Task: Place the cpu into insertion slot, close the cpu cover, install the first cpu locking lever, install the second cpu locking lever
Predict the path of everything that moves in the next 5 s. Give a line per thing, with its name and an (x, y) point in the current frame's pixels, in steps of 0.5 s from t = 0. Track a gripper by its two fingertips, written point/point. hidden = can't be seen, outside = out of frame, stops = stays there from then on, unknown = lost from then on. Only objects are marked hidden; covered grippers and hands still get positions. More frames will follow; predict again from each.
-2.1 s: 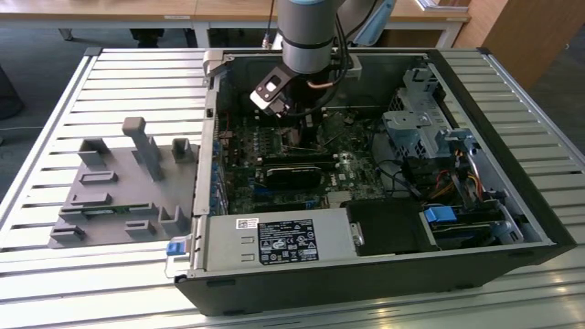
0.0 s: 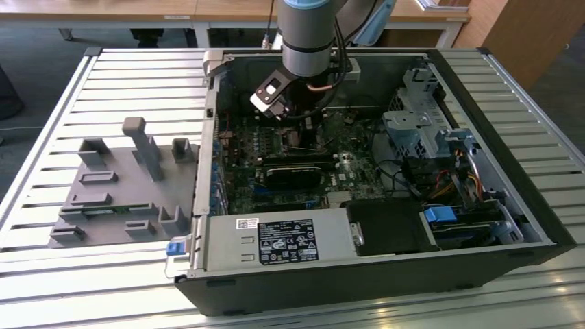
gripper: (308, 164)/(304, 148) (308, 165)/(304, 148) (308, 165)/(304, 146) (308, 165)/(304, 145) (308, 162)/(304, 144) (307, 158)/(305, 148) (306, 154)/(306, 151) stops

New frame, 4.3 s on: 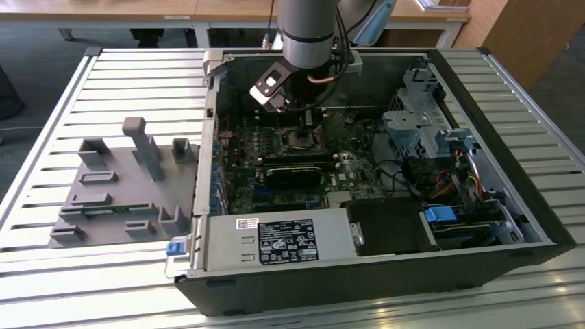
gripper: (306, 152)/(306, 152) (306, 152)/(306, 151) (306, 151)/(306, 151) (306, 151)/(306, 150) (306, 150)/(306, 150) (306, 146)/(306, 146) (307, 140)/(307, 139) (307, 137)/(307, 137) (307, 138)/(307, 138) (309, 138)/(309, 138) (314, 138)/(314, 137)

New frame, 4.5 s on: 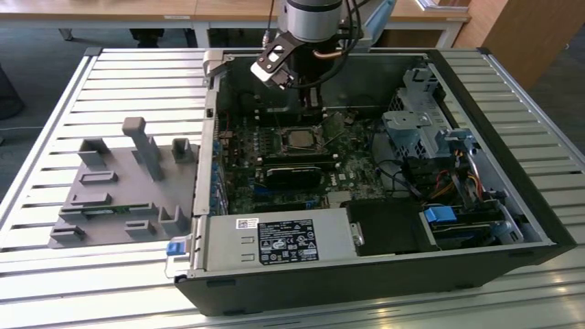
gripper: (309, 138)/(309, 138) (314, 138)/(314, 137) (316, 137)/(316, 137) (316, 136)/(316, 136) (317, 133)/(316, 133) (320, 133)/(320, 132) (324, 132)/(324, 132) (329, 132)/(329, 132) (332, 131)/(332, 131) stops

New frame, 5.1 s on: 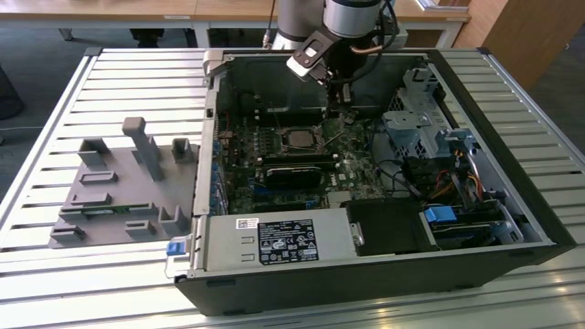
gripper: (335, 132)/(335, 131) (339, 131)/(339, 131) (340, 131)/(340, 131) (343, 131)/(343, 131) (347, 131)/(346, 131) (350, 130)/(350, 130) (354, 130)/(354, 129) (357, 130)/(357, 129) (358, 132)/(358, 132) stops

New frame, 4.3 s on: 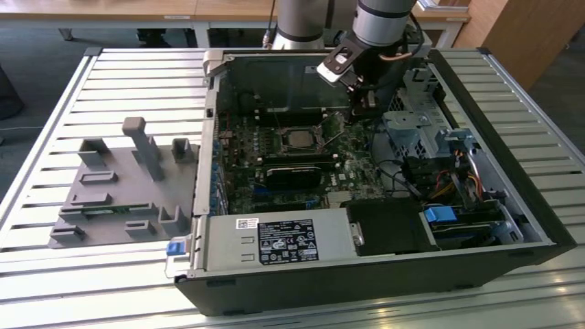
second metal cpu locking lever: (329, 120) (328, 119) (327, 118) (326, 118) (325, 117) (323, 117) (320, 116) (317, 115) (316, 115) stops
gripper: (357, 133)/(357, 133) (356, 135)/(356, 135) (354, 135)/(354, 135) (350, 135)/(350, 135) (346, 136)/(346, 136) (342, 137)/(342, 136) (337, 137)/(337, 137) (333, 138)/(333, 138) (329, 138)/(329, 138) (326, 139)/(326, 139) (324, 140)/(324, 140)

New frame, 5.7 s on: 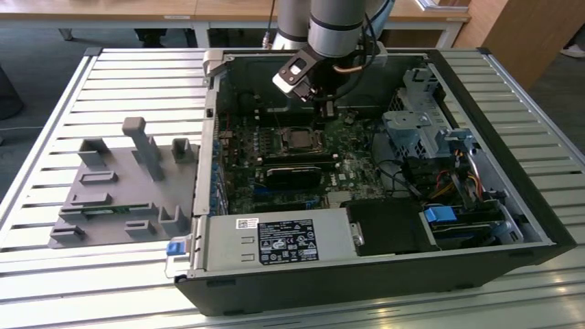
second metal cpu locking lever: (310, 117) (308, 118) (307, 119) (306, 120) (305, 121) (304, 122) (303, 123) (302, 125) stops
gripper: (322, 143)/(322, 143) (318, 145)/(318, 145) (314, 146)/(314, 146) (314, 148)/(314, 148) (309, 149)/(309, 149) (305, 150)/(305, 150) (301, 151)/(301, 151) (298, 152)/(298, 152) stops

